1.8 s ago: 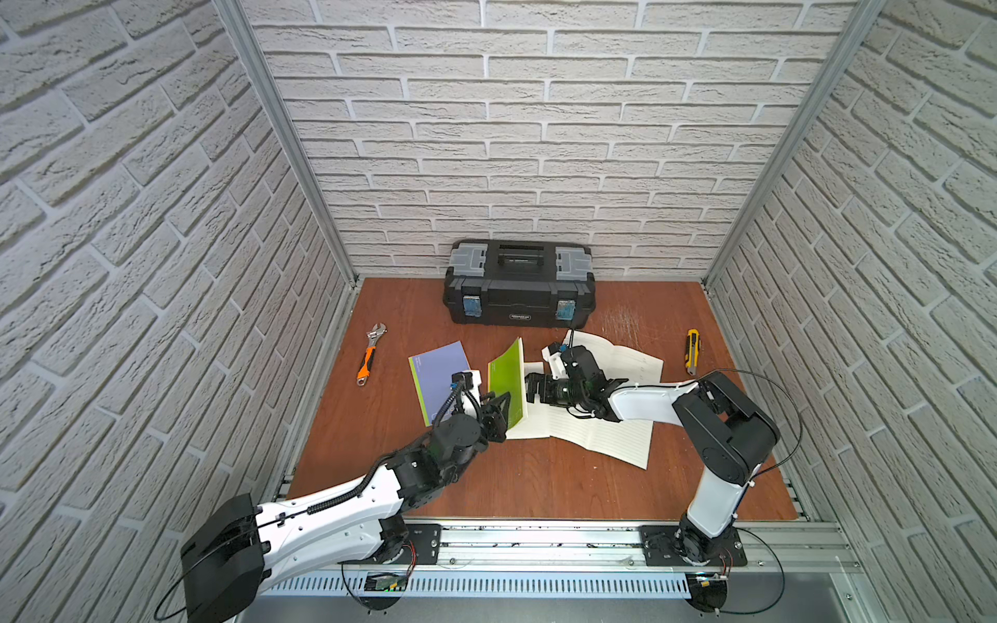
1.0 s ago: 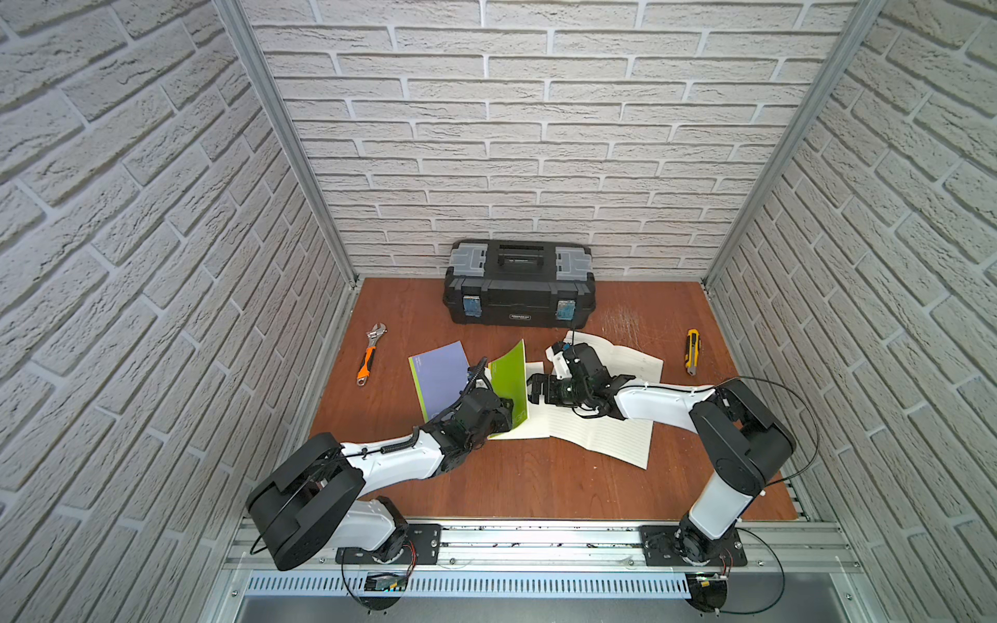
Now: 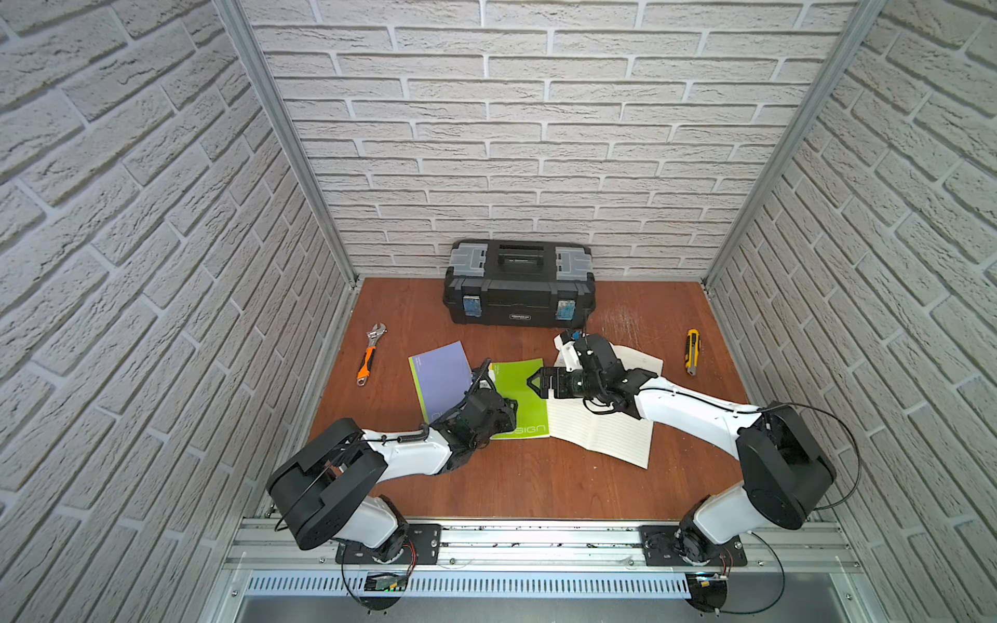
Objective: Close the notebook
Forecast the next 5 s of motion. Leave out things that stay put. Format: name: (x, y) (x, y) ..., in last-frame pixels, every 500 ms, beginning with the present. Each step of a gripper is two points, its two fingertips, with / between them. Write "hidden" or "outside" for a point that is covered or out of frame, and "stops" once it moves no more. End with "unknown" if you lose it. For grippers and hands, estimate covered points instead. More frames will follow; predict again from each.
green notebook: (519, 399) (518, 399) (517, 399) (517, 399) (517, 400) (517, 400) (519, 399) (525, 391) (528, 375) (481, 354) (461, 358)
robot's left gripper: (504, 405)/(516, 403) (500, 398)/(512, 395) (484, 403)/(498, 398) (484, 414)/(498, 408) (483, 419)/(498, 412) (489, 418)/(502, 409) (497, 416)/(507, 408) (508, 404)/(509, 403) (513, 389)/(514, 389) (467, 364)/(468, 364) (444, 373)/(445, 372)
robot's right gripper: (528, 382)/(558, 382) (523, 379)/(551, 379) (510, 385)/(537, 388) (512, 391)/(539, 394) (510, 390)/(537, 393) (510, 390)/(536, 392) (509, 386)/(533, 389) (509, 386)/(534, 388) (516, 385)/(542, 386) stops

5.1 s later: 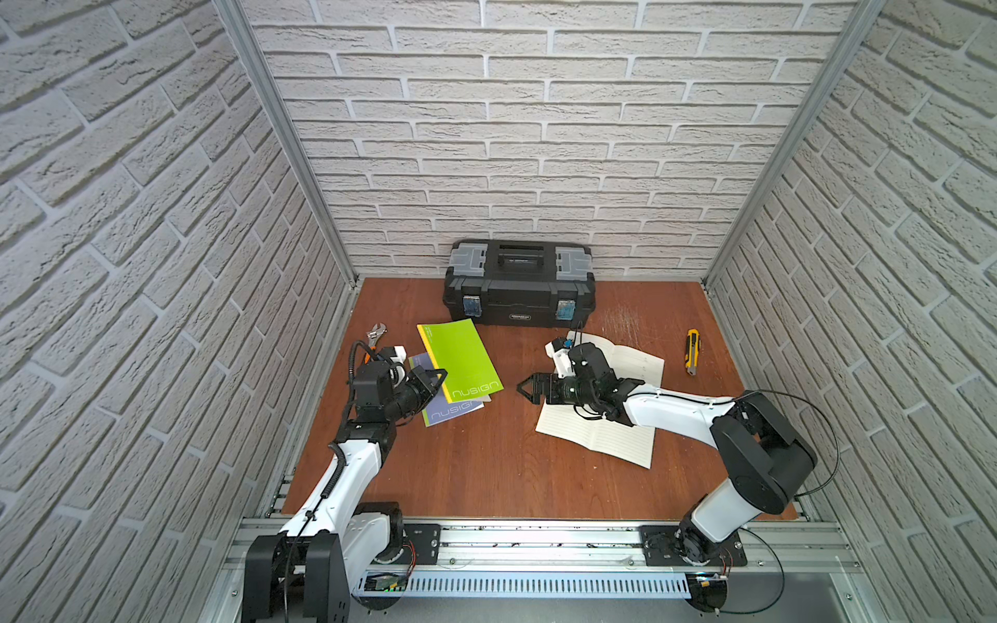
green notebook: (460, 360) (455, 369) (451, 375) (446, 381) stops
robot's left gripper: (444, 374)/(445, 373) (442, 383)/(443, 382) (435, 385)/(435, 384) (431, 393)/(432, 392) (424, 400)/(425, 399) (433, 396)/(434, 395) (432, 393)/(433, 392) (419, 405)/(434, 395) (434, 384)/(451, 378) (503, 404)/(517, 398) (531, 418)/(543, 409)
robot's right gripper: (517, 388)/(544, 389) (517, 389)/(543, 390) (517, 389)/(543, 390) (517, 390)/(543, 391) (516, 391)/(542, 392) (516, 391)/(542, 392) (516, 391)/(541, 392) (515, 392)/(541, 394) (524, 390)/(551, 391) (574, 400)/(606, 403) (602, 418)/(636, 427)

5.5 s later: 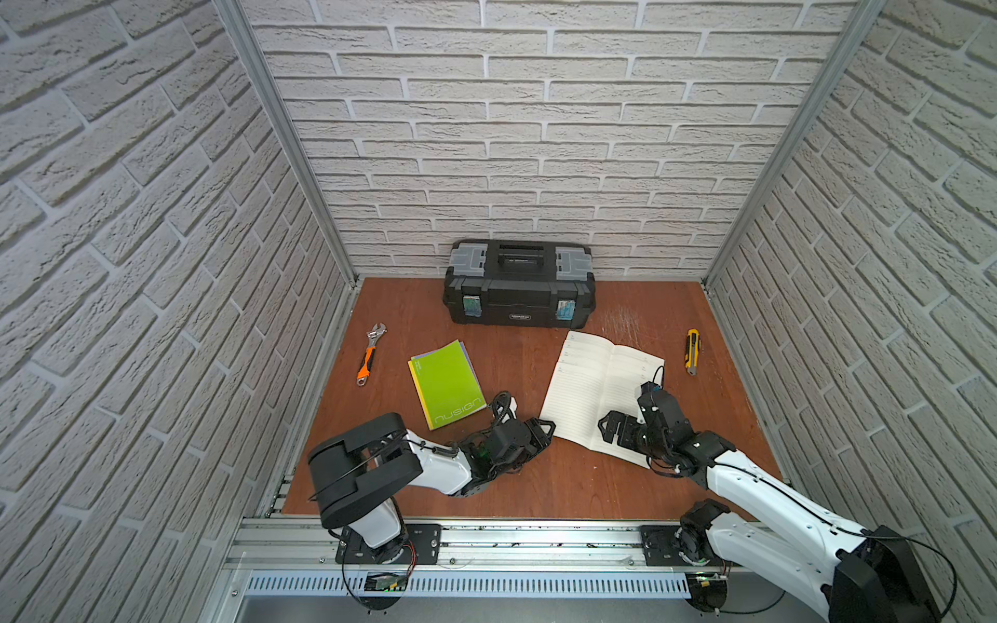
white and orange notebook: (601, 399) (601, 399) (601, 399) (600, 400) (600, 401) (602, 402) (604, 404) (597, 397) (571, 397) (533, 389) (511, 389)
robot's left gripper: (543, 435)/(554, 425) (549, 435)/(559, 425) (553, 435)/(562, 426) (559, 427)/(560, 426) (564, 421)/(564, 421) (571, 418)/(571, 418) (574, 419)/(574, 419) (572, 400)/(572, 400) (540, 406)/(540, 406) (501, 400)/(501, 400) (500, 408)/(501, 408)
robot's right gripper: (600, 423)/(634, 435) (598, 428)/(632, 440) (597, 427)/(631, 439) (598, 428)/(631, 440) (598, 428)/(631, 440) (599, 423)/(633, 434) (600, 413)/(634, 423) (600, 413)/(635, 422) (600, 410)/(634, 419) (590, 405)/(621, 414) (574, 393)/(602, 401)

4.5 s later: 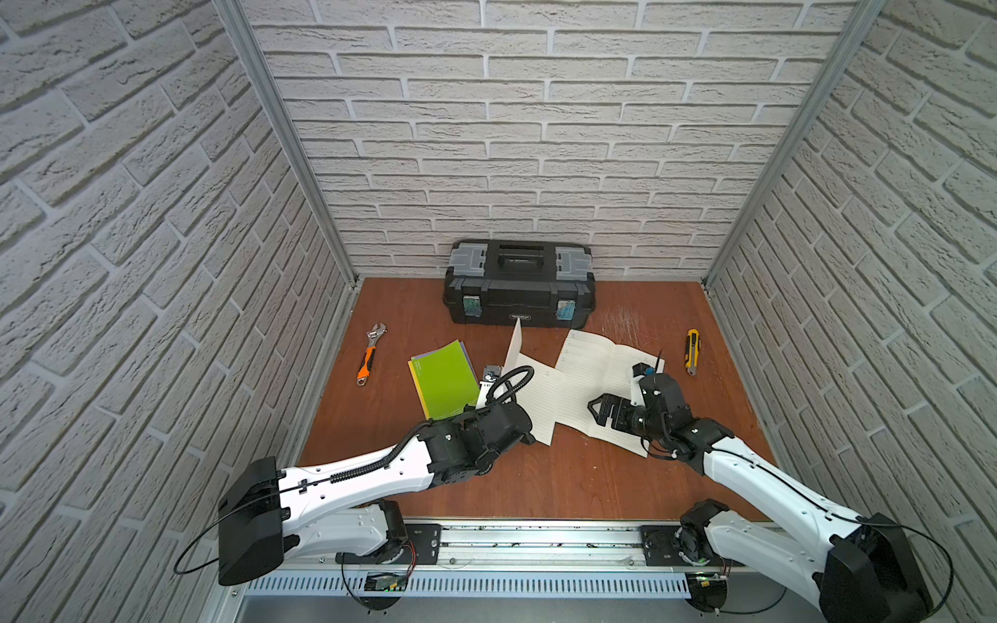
white and orange notebook: (533, 389) (511, 389) (514, 389) (513, 396) stops
robot's left gripper: (501, 400)/(501, 400) (500, 408)/(501, 408) (506, 418)/(506, 418) (516, 426)/(517, 427) (518, 430)/(518, 430) (518, 429)/(518, 429) (513, 428)/(524, 432) (523, 417)/(541, 423) (482, 424)/(496, 419) stops
robot's right gripper: (590, 405)/(621, 414) (574, 393)/(602, 401) (561, 373)/(587, 380) (540, 341)/(560, 353) (506, 350)/(526, 362) (507, 362)/(529, 375) (509, 369)/(533, 382) stops

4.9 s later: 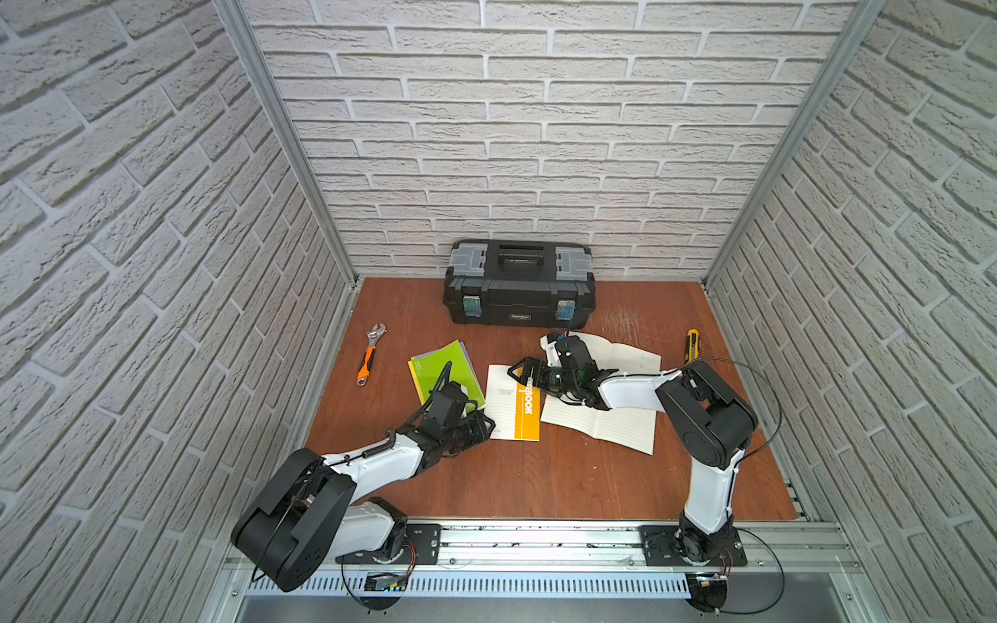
white and orange notebook: (513, 402) (514, 402) (514, 401) (513, 393) (505, 376) (473, 357) (458, 364) (453, 375) (450, 384) stops
robot's left gripper: (483, 430)/(494, 425) (489, 428)/(496, 425) (492, 421)/(492, 421) (492, 415)/(492, 415) (487, 397)/(488, 397) (460, 381)/(460, 381) (446, 386)/(446, 386) (441, 396)/(441, 396) (436, 410)/(436, 410) stops
robot's right gripper: (509, 372)/(532, 382) (506, 372)/(529, 382) (506, 372)/(528, 382) (500, 371)/(520, 378) (509, 354)/(531, 356) (521, 374)/(545, 375) (523, 376)/(547, 378) (521, 377)/(545, 379) (479, 366)/(498, 370) (449, 372)/(468, 378) (446, 375)/(465, 381)

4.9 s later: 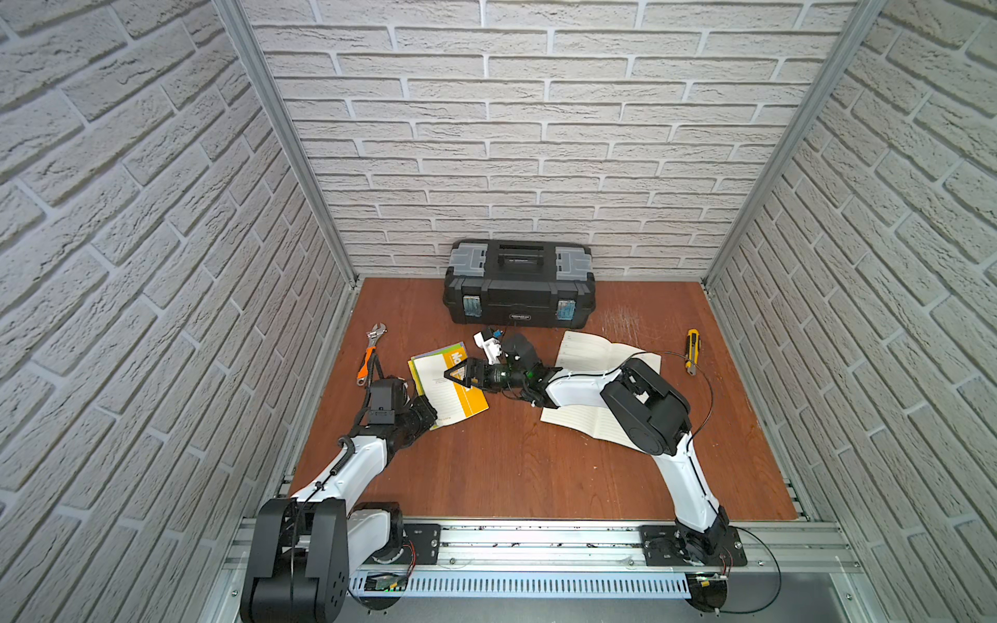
robot's left gripper: (435, 412)/(435, 412) (433, 411)/(433, 411) (419, 411)/(433, 400) (396, 406)/(414, 393) (437, 402)/(452, 393) (476, 405)/(489, 397) (523, 412)/(534, 404) (542, 417)/(551, 407) (555, 422)/(563, 412) (559, 425)/(567, 414) (561, 430)/(569, 419)
robot's right gripper: (445, 374)/(464, 379) (446, 379)/(466, 385) (446, 379)/(466, 385) (446, 379)/(466, 384) (453, 355)/(475, 358) (540, 365)/(570, 367) (599, 396)/(633, 404) (613, 417)/(647, 430) (609, 419)/(642, 434) stops

